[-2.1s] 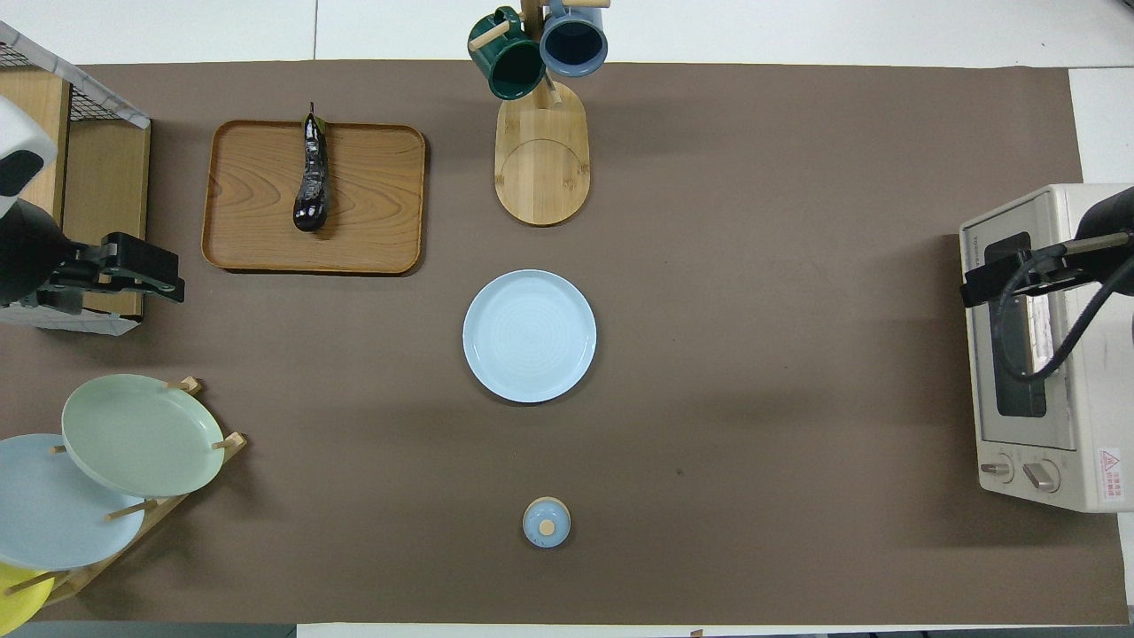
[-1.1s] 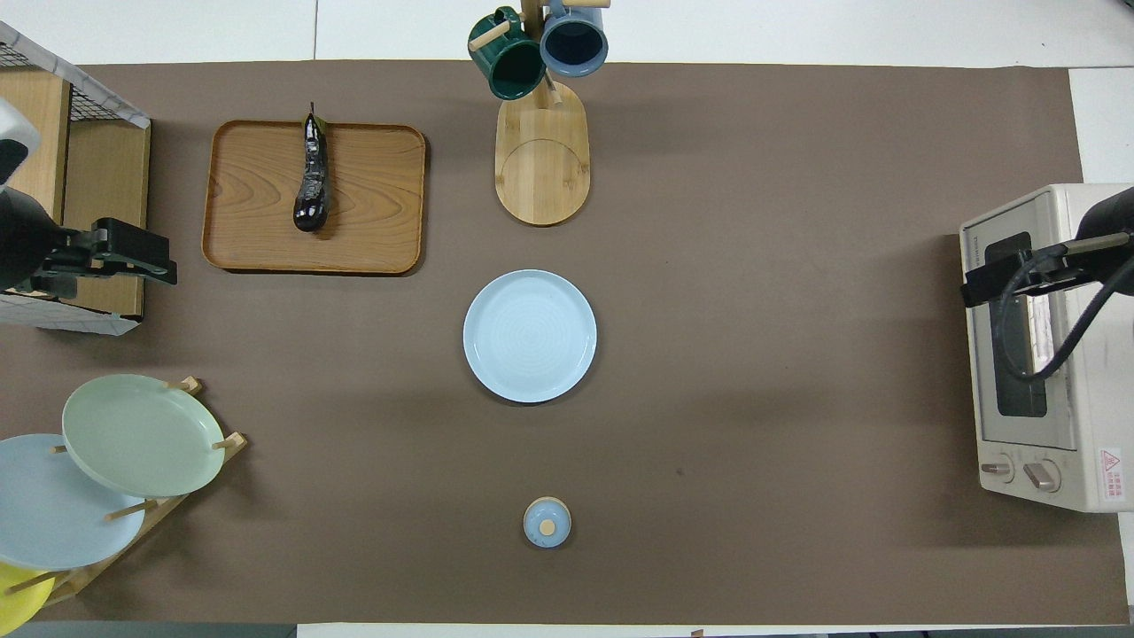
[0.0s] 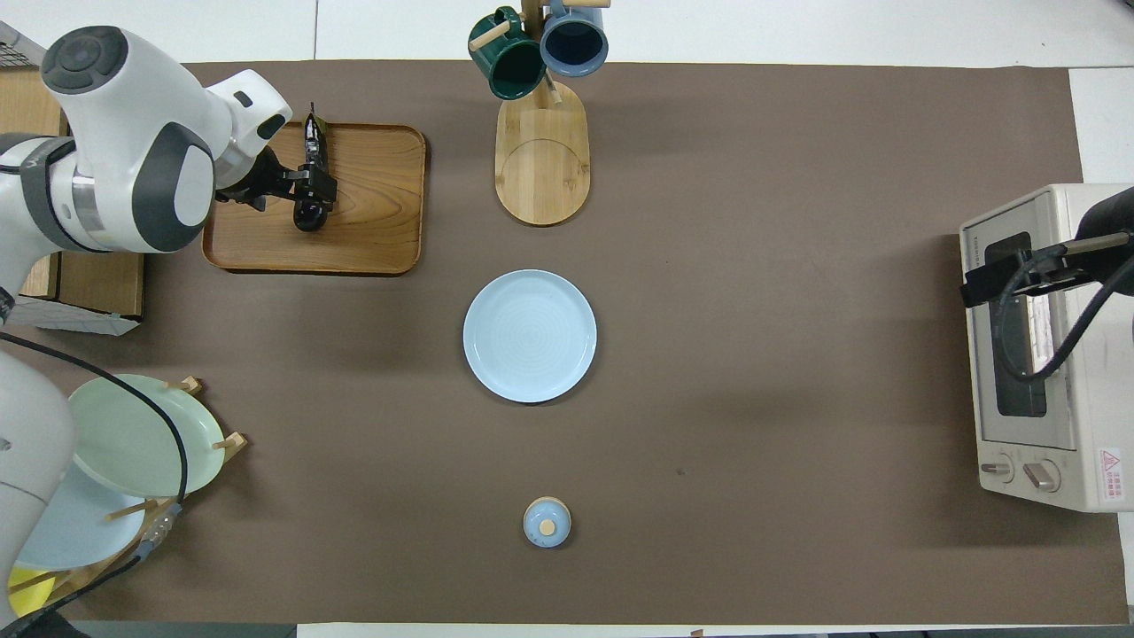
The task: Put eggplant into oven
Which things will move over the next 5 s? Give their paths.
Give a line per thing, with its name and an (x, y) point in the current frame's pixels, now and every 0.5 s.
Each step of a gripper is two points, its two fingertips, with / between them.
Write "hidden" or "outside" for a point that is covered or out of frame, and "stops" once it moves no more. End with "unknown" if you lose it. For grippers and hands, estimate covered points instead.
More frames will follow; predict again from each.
dark purple eggplant: (312, 174) (312, 174) (312, 174) (312, 173) (301, 174) (336, 199) (464, 270) (509, 318) (516, 326) stops
toaster oven door: (1019, 323) (1019, 323) (1019, 323) (1019, 323) (1019, 323) (1019, 323) (1019, 323) (1017, 323) (1007, 323) (977, 323) (938, 328)
robot's left gripper: (322, 200)/(259, 201) (328, 197)/(268, 192) (334, 202)/(277, 196) (327, 205)/(288, 200) (314, 202)/(286, 198) (342, 231)/(308, 230) (484, 305)/(452, 304) (533, 355)/(503, 353) (534, 353)/(498, 352) (494, 315)/(426, 319) (343, 257)/(267, 264)
robot's right gripper: (1062, 278)/(971, 295) (1062, 279)/(971, 295) (1061, 281)/(970, 297) (1057, 277)/(969, 293) (1006, 278)/(982, 282) (1037, 291)/(1036, 291) (1048, 306)/(1047, 306) (1048, 311)/(1047, 311) (1031, 310)/(1030, 310) (966, 303)/(965, 303) (882, 292)/(881, 293)

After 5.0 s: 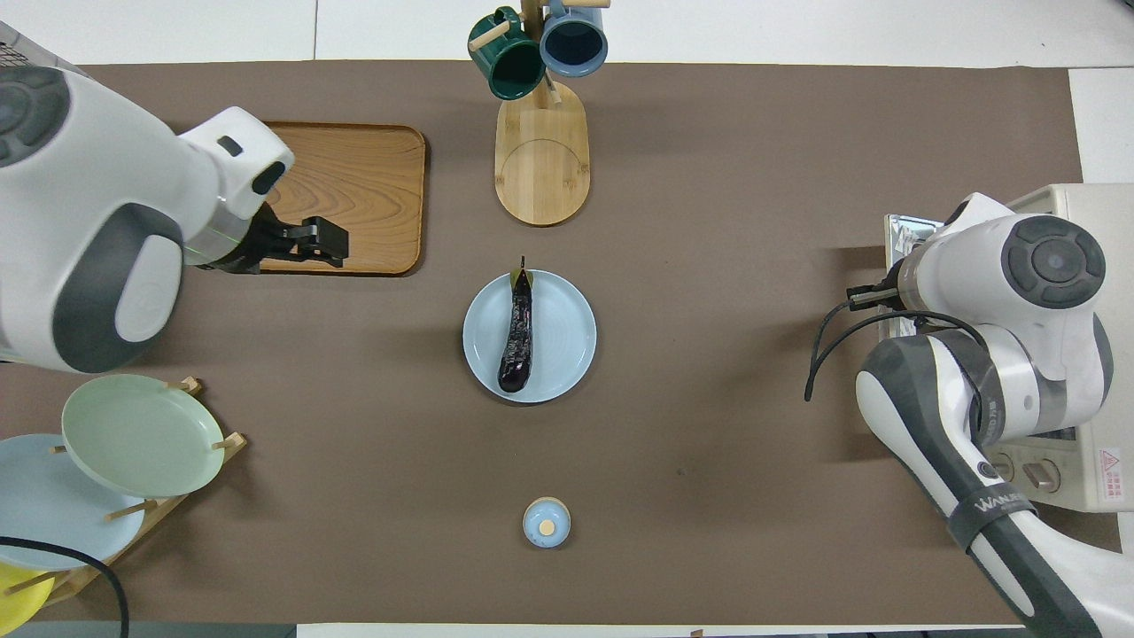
dark purple eggplant: (517, 330) (517, 330) (517, 330) (517, 330) (517, 330) (517, 330) (517, 330) (517, 330) (520, 327) (538, 315) (607, 283)
light blue plate: (530, 335) (530, 335) (530, 335) (530, 335) (530, 335) (530, 335) (530, 335) (530, 335) (532, 333) (549, 324) (619, 291)
robot's left gripper: (334, 254)/(257, 261) (273, 268)/(189, 274) (268, 290)/(182, 294) (231, 310)/(135, 315) (225, 319)/(132, 326) (220, 303)/(127, 312) (211, 297)/(117, 306) stops
robot's right gripper: (880, 293)/(880, 293) (865, 302)/(864, 302) (855, 310)/(855, 310) (818, 307)/(818, 307) (699, 288)/(675, 289) (592, 284)/(564, 289) (486, 283)/(455, 287) (467, 324)/(439, 331) (479, 338)/(463, 342) (486, 340)/(484, 341) (553, 302)/(552, 302)

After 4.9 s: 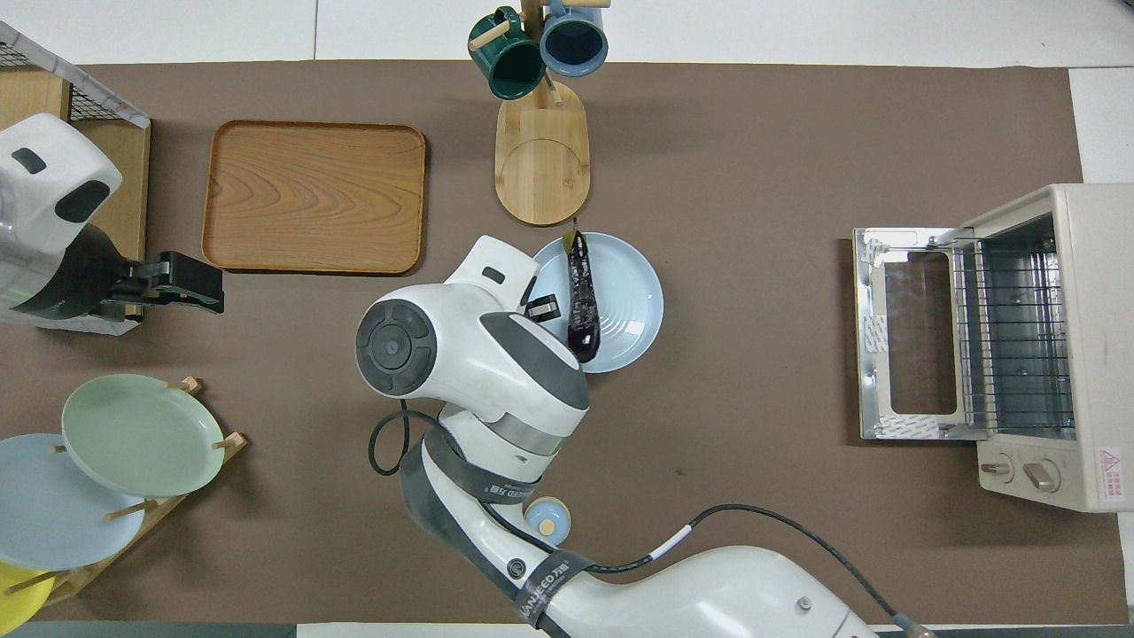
dark purple eggplant: (581, 296) hidden hidden hidden hidden hidden hidden hidden hidden (1006, 321) (1006, 321)
light blue plate: (594, 303) hidden hidden hidden hidden hidden hidden hidden (1015, 331) stops
robot's right gripper: (530, 312)/(528, 313) (698, 250)/(696, 251) (859, 284)/(857, 284) (913, 319)/(910, 320) (948, 327)/(946, 328) (953, 336)/(947, 337) (962, 332)/(934, 335) (903, 307)/(902, 307) (816, 287)/(816, 288) (816, 306)/(815, 306) (842, 309)/(842, 309)

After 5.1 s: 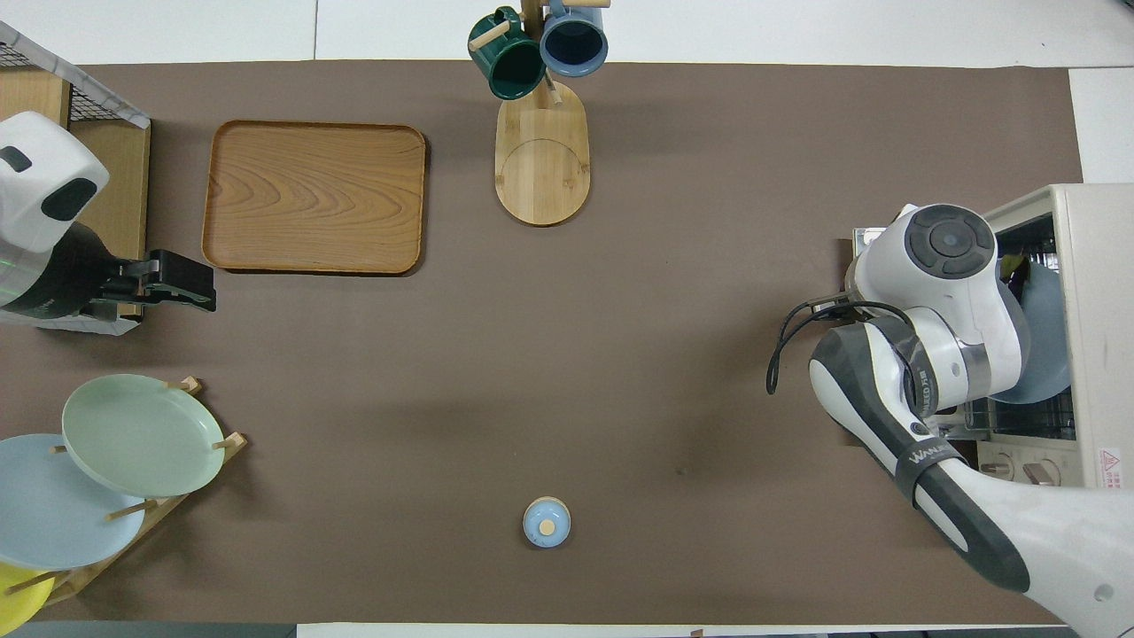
light blue plate: (1015, 331) (1020, 331) hidden hidden hidden (1054, 331) stops
toaster oven door: (918, 333) (922, 331) hidden hidden (1009, 323) (1019, 323) stops
robot's right gripper: (847, 310)/(847, 310) (850, 310)/(850, 310) (904, 285)/(904, 285) (967, 285)/(966, 285) (1026, 286)/(1026, 287) (1055, 299)/(1054, 299) (1030, 281)/(995, 289) (1065, 271)/(979, 290) stops

